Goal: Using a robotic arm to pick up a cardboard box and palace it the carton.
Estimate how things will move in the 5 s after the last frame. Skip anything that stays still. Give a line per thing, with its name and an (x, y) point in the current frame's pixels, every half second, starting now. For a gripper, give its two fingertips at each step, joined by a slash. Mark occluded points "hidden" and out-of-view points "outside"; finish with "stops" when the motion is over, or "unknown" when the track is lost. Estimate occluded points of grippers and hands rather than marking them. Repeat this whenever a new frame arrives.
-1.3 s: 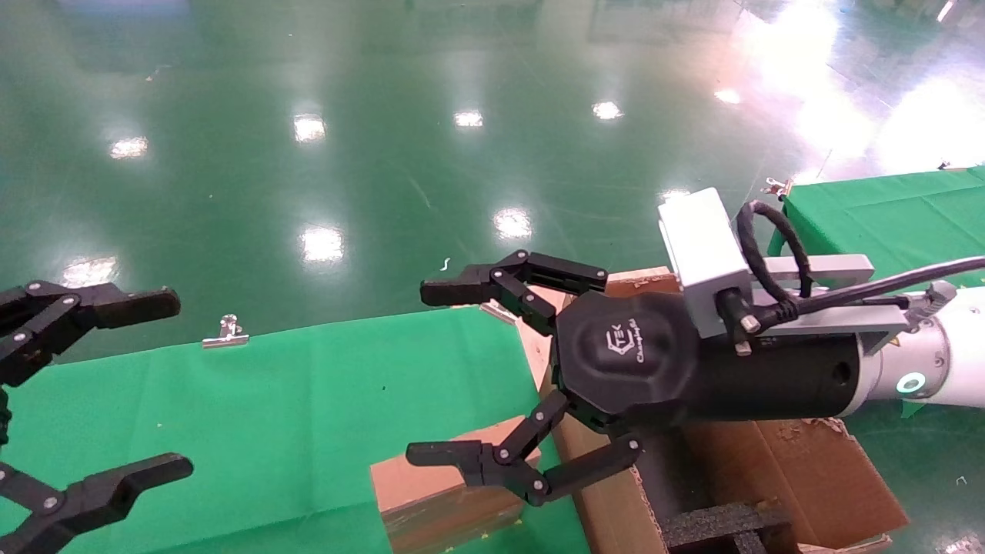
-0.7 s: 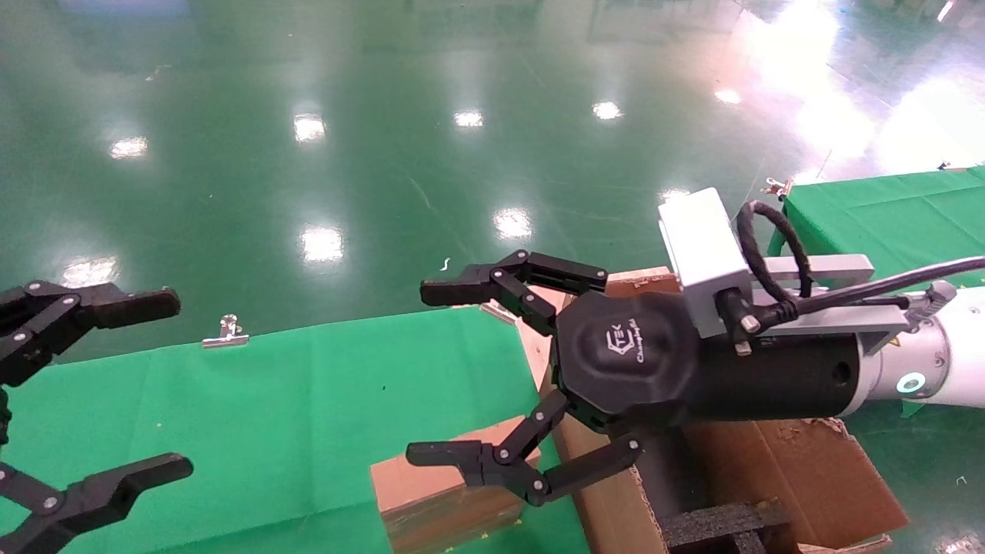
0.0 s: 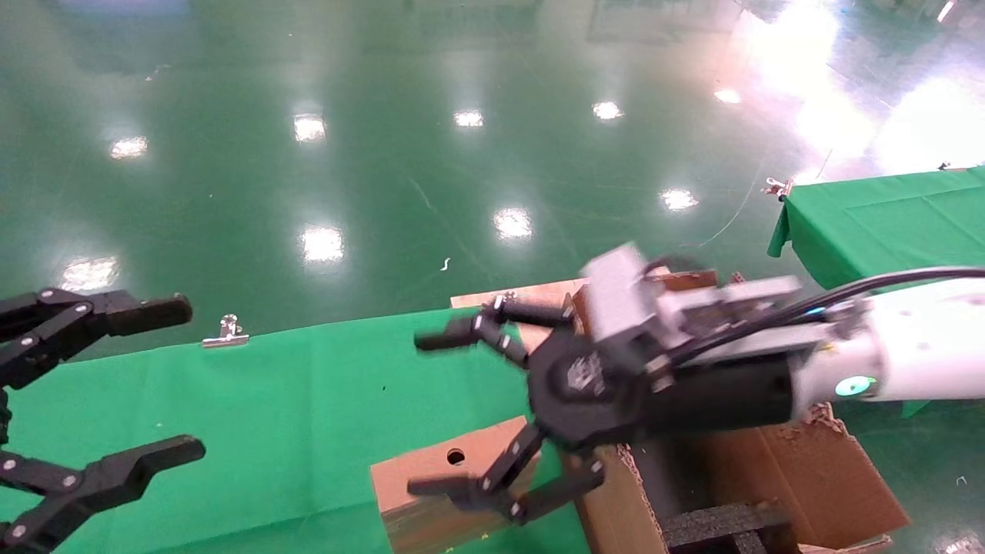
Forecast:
small cardboard box with a round hole: (453, 489) (453, 489) (453, 489) (453, 489) (453, 491) (454, 492) (459, 379) (464, 266) (567, 238) (721, 308) (759, 345)
robot's left gripper: (59, 486)/(53, 341) (81, 451)/(76, 359) (93, 415)/(91, 385) (93, 405)/(92, 394) (91, 423)/(88, 378) (75, 462)/(69, 352) (55, 491)/(49, 338) stops
robot's right gripper: (423, 481)/(426, 370) (447, 508)/(440, 421) (468, 496)/(447, 423) (486, 497)/(458, 429) (481, 494)/(457, 434) (472, 485)/(457, 448) (460, 413)/(454, 395) (477, 258)/(472, 239) (582, 223)/(581, 204) (738, 288)/(740, 271) (796, 352)/(797, 336)

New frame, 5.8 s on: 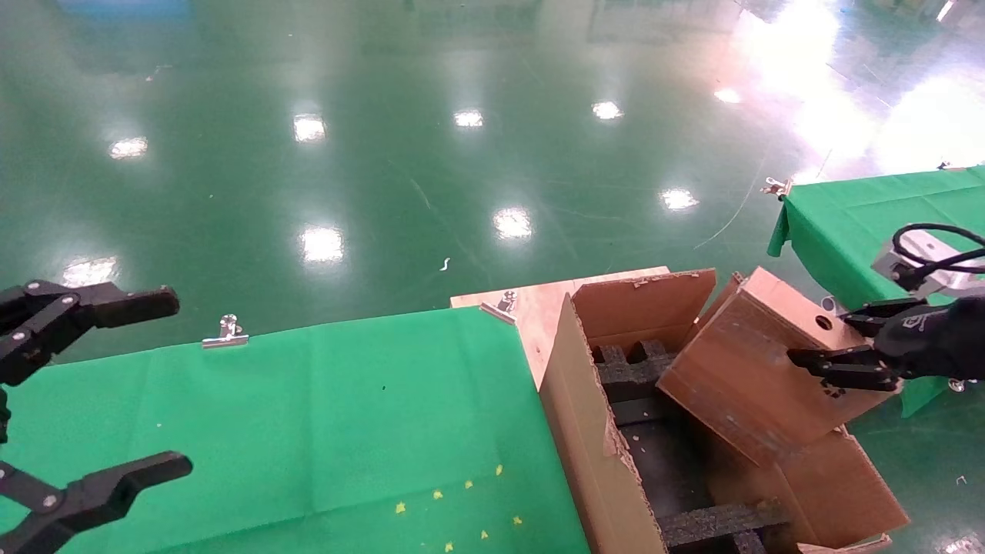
small cardboard box with a round hole: (774, 366) (786, 386) (780, 401) (774, 409) (774, 407) (774, 405) (770, 408) (762, 413) (754, 418) (747, 428) (740, 441)
robot's right gripper: (799, 354)/(806, 342) (804, 373)/(816, 365) (788, 384)/(801, 380) (789, 386)/(802, 382) (799, 382)/(813, 378) (796, 384)/(809, 381) (781, 382)/(792, 379) (765, 390)/(775, 386) (763, 390)/(772, 386) (751, 419)/(760, 416) (738, 436)/(746, 433)

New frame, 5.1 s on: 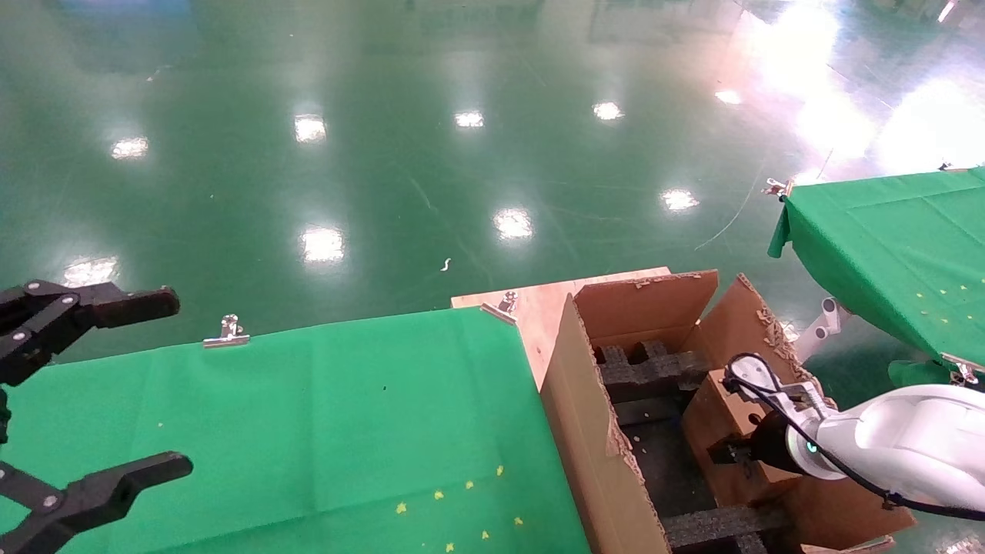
small cardboard box with a round hole: (739, 443) (731, 451) (731, 449) (723, 449) (713, 452) stops
robot's right gripper: (735, 438)/(743, 435) (726, 449)/(733, 445) (723, 443)/(734, 438) (723, 436)/(750, 425) (701, 363)/(744, 345) (635, 224)/(686, 196) (623, 173)/(678, 146) (621, 208)/(672, 184) (567, 275)/(610, 246) (483, 337)/(517, 289) (422, 411)/(437, 303)

